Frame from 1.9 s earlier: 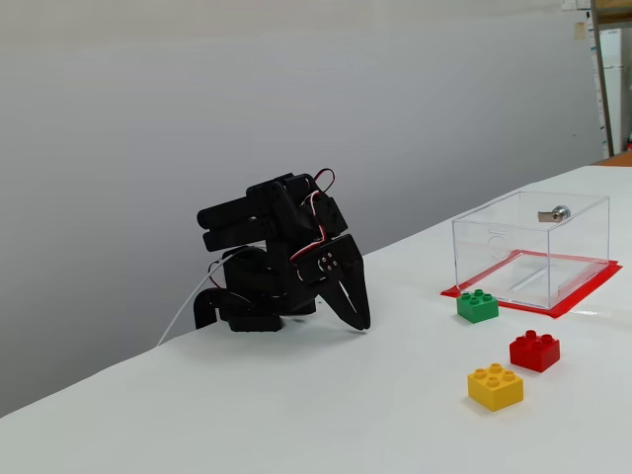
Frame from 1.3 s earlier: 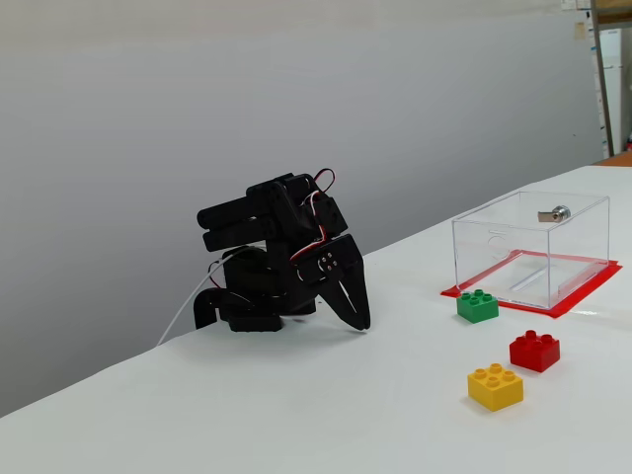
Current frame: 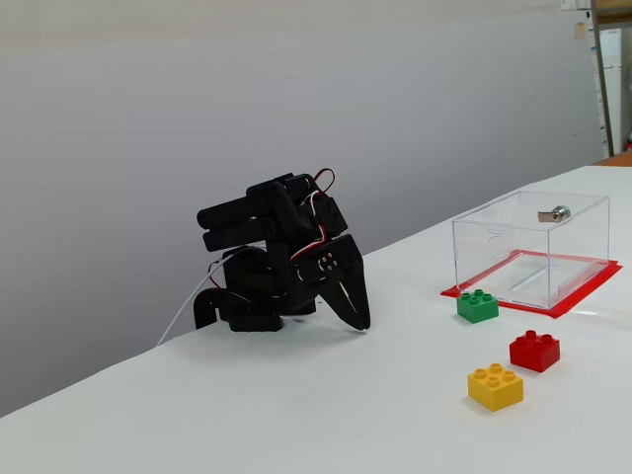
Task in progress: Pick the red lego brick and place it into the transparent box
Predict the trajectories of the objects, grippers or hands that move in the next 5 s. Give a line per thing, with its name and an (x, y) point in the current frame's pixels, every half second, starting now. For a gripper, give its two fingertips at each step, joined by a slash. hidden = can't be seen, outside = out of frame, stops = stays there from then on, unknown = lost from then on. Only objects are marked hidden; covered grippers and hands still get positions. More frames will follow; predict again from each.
gripper: (355, 335)/(355, 335) (355, 335)/(355, 335) (355, 335)/(355, 335) (367, 321)/(367, 321) (409, 285)/(409, 285) (440, 275)/(440, 275) (483, 289)/(483, 289) (502, 320)/(502, 321) (514, 326)/(512, 328) (526, 318)/(502, 343) (534, 334)/(510, 359)

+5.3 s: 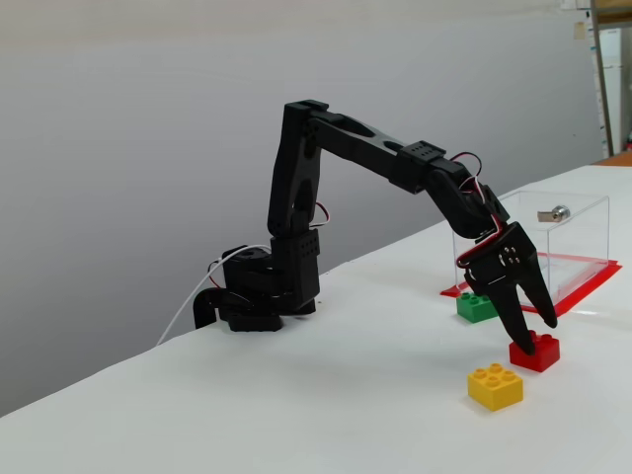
red lego brick: (534, 352) (536, 350) (540, 347) (544, 315) (528, 236) (511, 185) (501, 162) (507, 161) (518, 164) (527, 182) (532, 222)
gripper: (540, 342)/(518, 368) (534, 356)/(512, 381) (535, 356)/(523, 370) (543, 338)/(531, 352) (531, 256)/(522, 266) (491, 186)/(480, 195) (497, 179)/(490, 186) (496, 170)/(499, 175) (501, 179)/(509, 183) (509, 188)/(518, 192) (511, 196)/(521, 200)

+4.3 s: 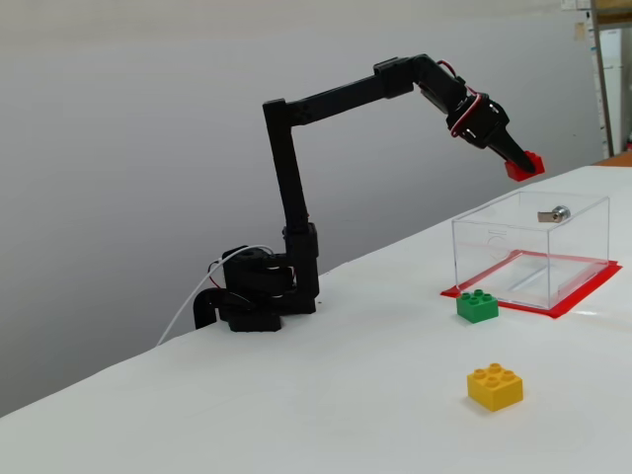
red lego brick: (524, 166) (530, 206) (535, 247) (548, 260) stops
gripper: (505, 181)/(514, 185) (511, 196)/(520, 201) (511, 196)/(525, 201) (511, 195)/(526, 202) (508, 186)/(508, 186) (491, 140)/(491, 140) (415, 129)/(415, 129) (368, 196)/(368, 196) (368, 260)/(368, 260) (378, 303)/(378, 303) (377, 331)/(377, 331)

